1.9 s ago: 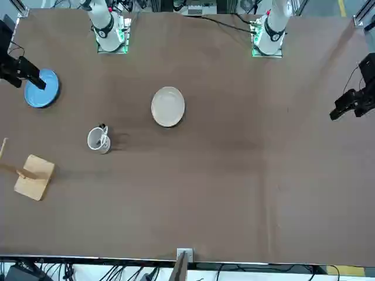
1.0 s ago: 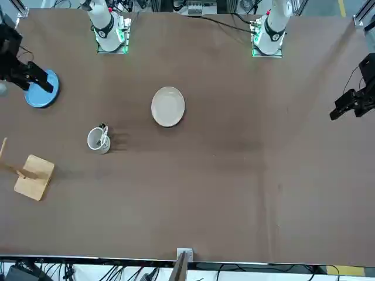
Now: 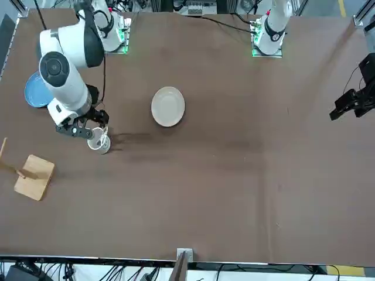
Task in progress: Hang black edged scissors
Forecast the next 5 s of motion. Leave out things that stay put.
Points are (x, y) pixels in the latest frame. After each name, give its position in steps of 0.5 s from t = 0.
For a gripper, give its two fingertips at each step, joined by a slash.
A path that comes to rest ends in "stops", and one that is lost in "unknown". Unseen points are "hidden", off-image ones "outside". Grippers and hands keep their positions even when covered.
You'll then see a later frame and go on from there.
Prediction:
left gripper: (103, 126)/(108, 120) (111, 131)/(118, 127) (107, 135)/(116, 133) (105, 136)/(114, 135) (103, 136)/(112, 136) (102, 135)/(111, 135) (102, 134)/(110, 135) (102, 134)/(109, 135) (103, 134)/(107, 135) stops

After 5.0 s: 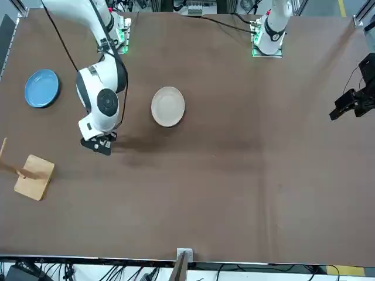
scissors with white handles and black blades: hidden (98, 139) (87, 133) (67, 127) (40, 127) (24, 139) (19, 163) (18, 176) (14, 171) (12, 167) (9, 166)
left gripper: (101, 133)/(104, 134) (97, 132)/(100, 133) (86, 128)/(88, 127) (65, 126)/(67, 123) (36, 128)/(38, 125) (15, 139)/(17, 136) (7, 163)/(9, 159) (4, 175)/(6, 172) (1, 174)/(4, 170) outside outside

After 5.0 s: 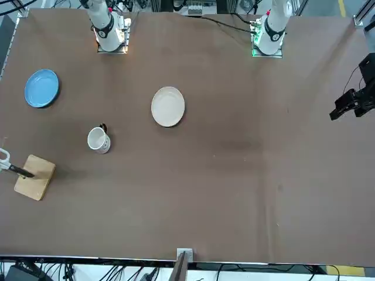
scissors with white handles and black blades: (9, 166) (7, 166) (6, 167) (4, 167) (2, 169) (2, 166) (3, 166) (1, 168) stops
left gripper: outside outside outside outside outside outside outside (17, 109)/(20, 103) (33, 102)/(35, 96) (52, 92)/(54, 86) (57, 83)/(59, 78)

